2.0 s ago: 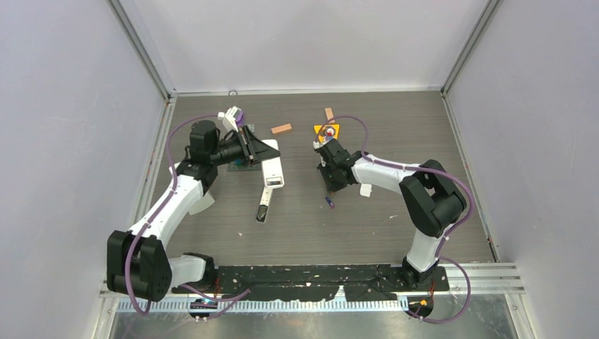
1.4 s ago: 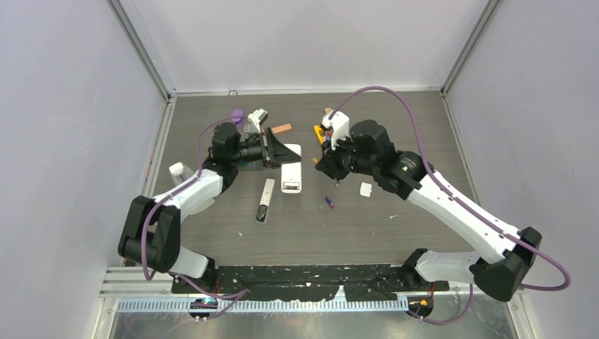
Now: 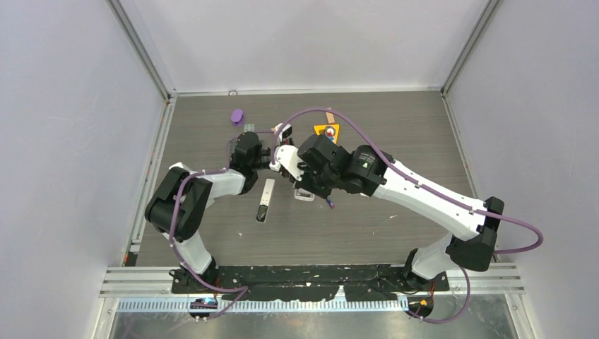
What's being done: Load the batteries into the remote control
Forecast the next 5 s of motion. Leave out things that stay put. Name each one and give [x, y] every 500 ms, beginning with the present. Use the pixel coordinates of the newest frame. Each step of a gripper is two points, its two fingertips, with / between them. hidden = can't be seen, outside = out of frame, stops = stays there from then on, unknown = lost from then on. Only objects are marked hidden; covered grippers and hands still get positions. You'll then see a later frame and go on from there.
wide white remote control: [303, 178] [303, 180] [303, 181] [304, 176] [306, 162] [308, 147] [309, 143] [310, 144] [311, 144] [310, 142] [309, 139]
robot's left gripper: [318, 171]/[318, 168] [319, 174]/[319, 171] [319, 175]/[319, 172] [319, 173]/[319, 170] [319, 145]/[318, 142] [317, 131]/[315, 128] [317, 132]/[316, 128] [318, 132]/[316, 128] [318, 132]/[317, 128] [317, 130]/[315, 126] [316, 127]/[314, 123]
robot's right gripper: [309, 188]/[310, 185] [308, 194]/[309, 190] [308, 197]/[310, 189] [302, 194]/[314, 173] [317, 160]/[336, 163] [319, 150]/[329, 160] [320, 152]/[327, 161] [321, 150]/[325, 158] [320, 150]/[326, 156] [319, 149]/[325, 154] [314, 149]/[328, 159]

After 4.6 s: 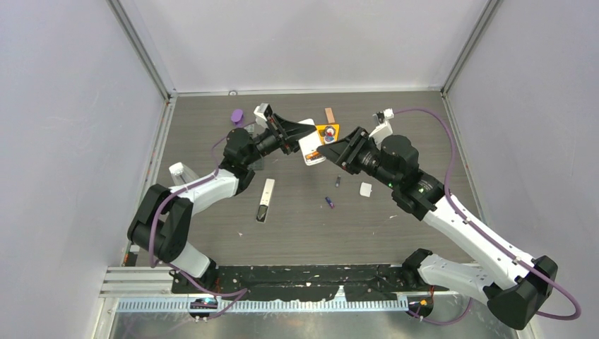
robot's left gripper: [316, 130]/[315, 126] [315, 127]/[314, 123] [315, 128]/[314, 124] [315, 128]/[313, 124] [315, 128]/[313, 124] [313, 124]/[311, 120] [313, 123]/[311, 119] [311, 120]/[309, 117] [307, 118]/[306, 115] [308, 123]/[307, 121] [303, 136]/[301, 129]
robot's right gripper: [318, 149]/[325, 153] [314, 150]/[328, 159] [319, 143]/[327, 156] [316, 144]/[321, 157] [318, 144]/[321, 155] [314, 143]/[316, 150] [311, 144]/[313, 149] [309, 145]/[311, 148] [307, 143]/[317, 154] [300, 142]/[303, 147] [302, 147]/[304, 149]

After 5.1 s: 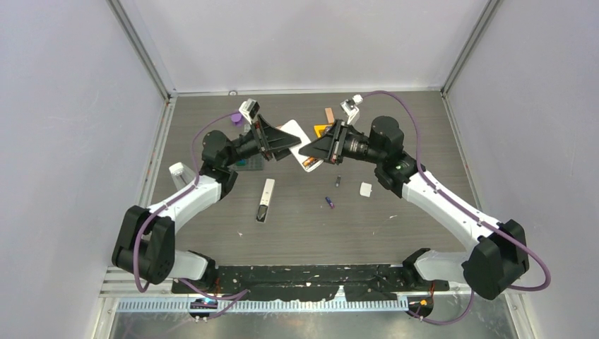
wide white remote control: [300, 145] [300, 157] [284, 155] [281, 155] [281, 155] [281, 155] [280, 155] [281, 152] [284, 146] [284, 143] [283, 141]
orange battery: [310, 161] [310, 172] [297, 164] [294, 162] [294, 164] [294, 162] [294, 161] [295, 156] [298, 149] stops
white battery cover: [366, 189] [366, 189] [366, 189] [366, 189] [366, 189] [365, 189] [360, 184] [338, 160] [310, 136] [301, 133] [297, 135]
robot's left gripper: [302, 144]/[301, 138] [301, 152]/[301, 150] [283, 150]/[283, 148] [280, 150]/[280, 148] [279, 152]/[280, 149] [280, 150]/[280, 148] [280, 150]/[280, 147] [280, 147]/[279, 144] [284, 141]/[283, 138] [284, 139]/[282, 136] [283, 136]/[281, 133]
robot's right gripper: [299, 151]/[301, 153] [299, 164]/[300, 165] [325, 147]/[338, 151] [353, 176]/[365, 178] [357, 187]/[365, 188] [358, 187]/[363, 188] [360, 187]/[361, 187] [334, 150]/[335, 150] [307, 130]/[307, 130] [297, 133]/[297, 133] [292, 134]/[292, 134]

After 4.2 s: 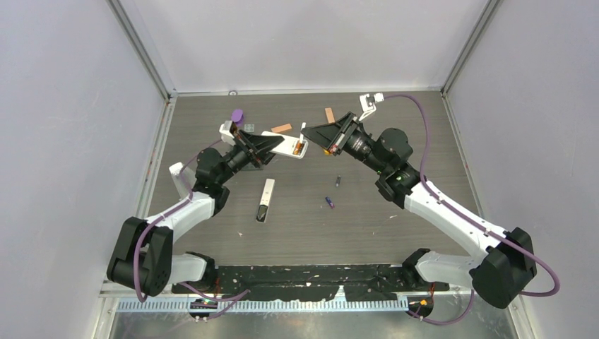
white battery cover: [302, 132] [299, 134] [296, 135] [296, 137] [298, 140] [300, 142] [301, 145] [300, 147] [302, 148] [302, 146] [302, 142]
robot's right gripper: [303, 130]/[303, 130] [292, 135]/[293, 135] [292, 133]/[292, 134] [298, 135]/[298, 136] [299, 139]/[301, 142] [302, 136]/[306, 143] [303, 145]/[307, 149] [300, 146]/[304, 151] [300, 149]/[304, 152] [300, 150]/[303, 153] [298, 144]/[301, 146]

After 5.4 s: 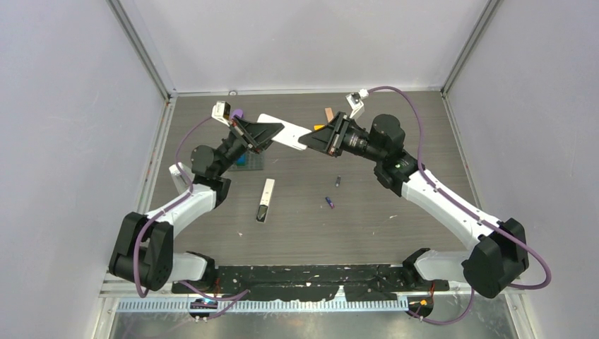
wide white remote control: [285, 132] [289, 137] [289, 137] [289, 138] [290, 139] [289, 139] [291, 140] [294, 144] [293, 152] stops
white battery cover: [302, 139] [306, 145] [306, 145] [306, 144] [307, 145] [306, 144] [306, 148] [307, 156] [305, 166] [302, 171] [299, 170]
robot's left gripper: [285, 126]/[283, 124] [291, 129]/[290, 129] [290, 130]/[288, 129] [290, 132]/[288, 130] [290, 134]/[288, 131] [290, 134]/[288, 131] [289, 127]/[288, 125] [297, 138]/[297, 137] [296, 145]/[296, 145] [296, 149]/[296, 150] [295, 150]/[295, 151]
robot's right gripper: [298, 141]/[300, 142] [293, 147]/[296, 149] [292, 145]/[300, 151] [298, 144]/[306, 152] [304, 143]/[306, 146] [303, 144]/[304, 146] [300, 138]/[302, 140] [303, 139]/[311, 144] [312, 150]/[319, 139] [304, 177]/[307, 164] [299, 173]/[300, 170]

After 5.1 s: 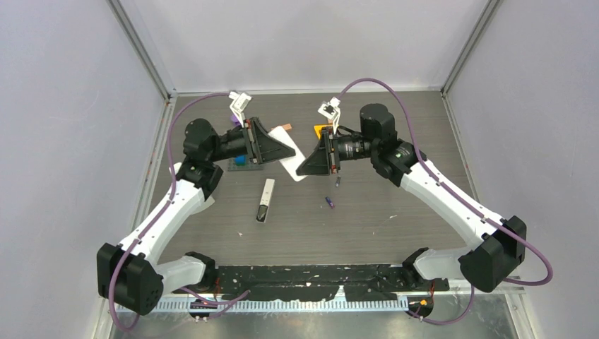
wide white remote control: [288, 154] hidden hidden [371, 170] stops
slim white and black remote: [265, 200] [265, 200] [265, 200] [265, 200] [265, 200] [267, 200] [287, 178] [299, 174] [299, 175] [296, 167] [293, 160]
robot's left gripper: [294, 148]/[295, 150] [262, 156]/[279, 151] [251, 178]/[272, 174] [248, 189]/[271, 186] [251, 198]/[272, 197] [267, 198]/[270, 198] [292, 172]/[297, 174] [304, 174]/[306, 177] [306, 180]/[308, 183] [305, 176]/[307, 181] [298, 160]/[305, 167]
robot's right gripper: [298, 171]/[299, 168] [342, 152]/[347, 151] [372, 176]/[377, 175] [372, 182]/[382, 179] [354, 175]/[374, 170] [340, 166]/[361, 164] [324, 155]/[343, 152] [311, 153]/[316, 139] [310, 170]/[309, 156] [306, 167]/[307, 162] [302, 147]/[305, 151]

